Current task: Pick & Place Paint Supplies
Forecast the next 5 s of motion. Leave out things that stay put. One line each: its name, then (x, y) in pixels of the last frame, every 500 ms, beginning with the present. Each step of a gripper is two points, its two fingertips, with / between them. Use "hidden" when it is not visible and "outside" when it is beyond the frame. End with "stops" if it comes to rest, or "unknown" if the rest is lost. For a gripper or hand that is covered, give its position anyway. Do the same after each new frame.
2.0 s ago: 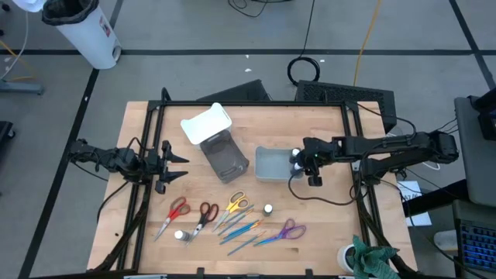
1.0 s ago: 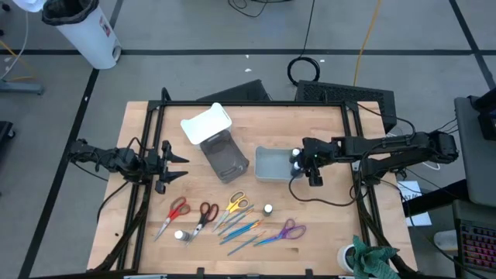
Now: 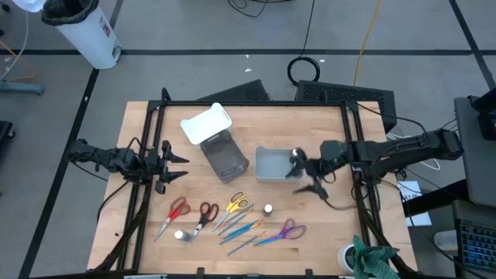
green paint bottle with white cap: (267, 210) (267, 210) (267, 210) (267, 210) (267, 210) (267, 210) (267, 209) (265, 207) (268, 200) (271, 184) (272, 173)
robot's right gripper: (292, 196)/(285, 182) (286, 225)/(278, 208) (273, 225)/(265, 206) (267, 219)/(262, 201) (268, 217)/(264, 203) (267, 214)/(265, 205) (267, 213)/(265, 207) (265, 210)/(264, 204) (268, 200)/(267, 194) (273, 182)/(272, 176) (273, 170)/(273, 164)

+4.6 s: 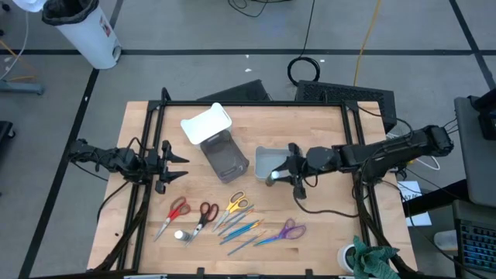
green paint bottle with white cap: (272, 179) (272, 171) (273, 163) (282, 194) (291, 213) (299, 228) (307, 241) (308, 241) (334, 246) (310, 239) (305, 235)
robot's right gripper: (273, 178)/(273, 172) (273, 169)/(273, 163) (273, 161)/(273, 155) (281, 188)/(278, 183) (316, 234)/(309, 231) (315, 245)/(308, 242) (315, 235)/(308, 232) (316, 236)/(309, 232) (346, 242)/(339, 242) (316, 234)/(309, 231) (316, 234)/(309, 231)

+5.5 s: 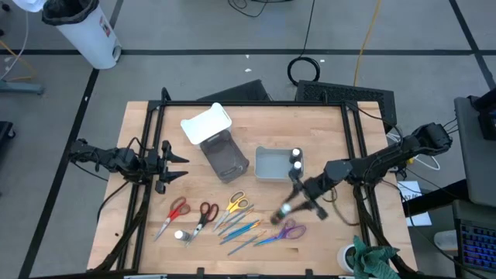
green paint bottle with white cap: (281, 215) (270, 171) (267, 153) (270, 158) stops
robot's left gripper: (189, 162)/(188, 172) (189, 162)/(188, 172) (189, 162)/(188, 172) (189, 162)/(188, 173) (189, 162)/(188, 173) (189, 162)/(188, 173) (189, 162)/(188, 173) (189, 162)/(188, 173) (189, 160)/(189, 171) (186, 156)/(185, 168) (197, 171)/(196, 174)
robot's right gripper: (286, 211)/(282, 206) (274, 168)/(275, 162) (268, 152)/(269, 146) (269, 158)/(269, 153) (266, 160)/(267, 152) (274, 154)/(275, 144) (301, 173)/(299, 162) (309, 179)/(306, 168) (308, 178)/(305, 168) (308, 173)/(306, 163) (306, 174)/(304, 164)

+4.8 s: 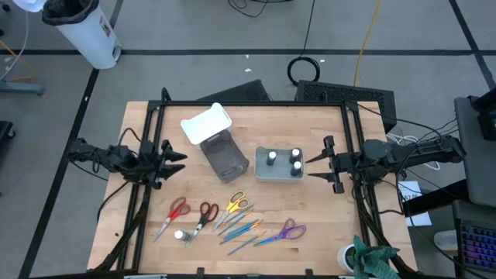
white paint bottle: (182, 236) hidden hidden hidden hidden (195, 226) (190, 225) (186, 228) (184, 232) stops
robot's left gripper: (188, 158)/(186, 167) (199, 193)/(199, 193) (181, 231)/(185, 241) (178, 232)/(182, 247) (184, 229)/(186, 242) (195, 216)/(198, 229) (174, 229)/(181, 239) (171, 229)/(178, 238) (171, 245)/(171, 258) (167, 243)/(167, 256) (176, 215)/(172, 228)
robot's right gripper: (307, 174)/(305, 163) (302, 178)/(299, 168) (290, 185)/(288, 175) (288, 186)/(286, 176) stops

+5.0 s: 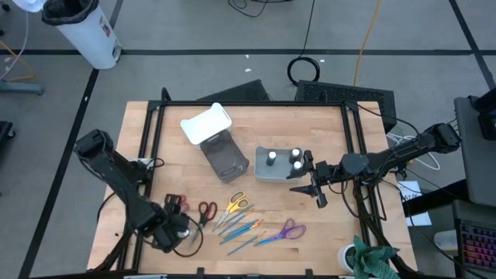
white paint bottle: (183, 232) (187, 233) (191, 233) (191, 236) (189, 237) (189, 237) (190, 238) (190, 238) (194, 237) (198, 236) (205, 239)
robot's left gripper: (176, 215)/(172, 228) (178, 214)/(175, 227) (179, 216)/(177, 228) (180, 219)/(180, 226) (176, 220)/(176, 224) (174, 217)/(173, 231) (184, 218)/(180, 231) (191, 220)/(184, 231) (191, 220)/(185, 232) (191, 219)/(187, 231) (196, 223)/(192, 233)

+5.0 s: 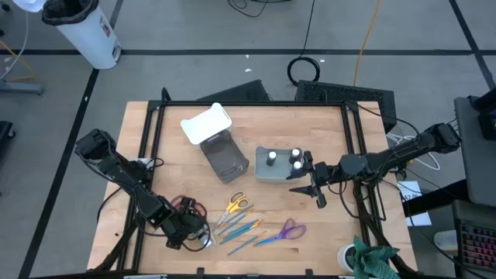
white paint bottle: (205, 239) (204, 238) (204, 239) (207, 238) (223, 224) (246, 202) (268, 181) (261, 161) (242, 166) (253, 172) (253, 169)
robot's left gripper: (196, 223)/(192, 233) (193, 222)/(190, 235) (199, 226)/(193, 237) (199, 225)/(194, 236) (197, 229)/(195, 235) (232, 195)/(233, 202) (271, 181)/(271, 188) (264, 159)/(263, 165) (249, 171)/(248, 178) (255, 172)/(255, 178) (255, 169)/(255, 176)
robot's right gripper: (289, 189)/(286, 179) (289, 189)/(286, 179) (289, 189)/(286, 179) (289, 189)/(286, 179) (289, 189)/(286, 179) (289, 189)/(286, 179) (289, 189)/(286, 179) (289, 191)/(286, 181) (269, 187)/(268, 176) (251, 177)/(252, 160) (254, 169)/(256, 154)

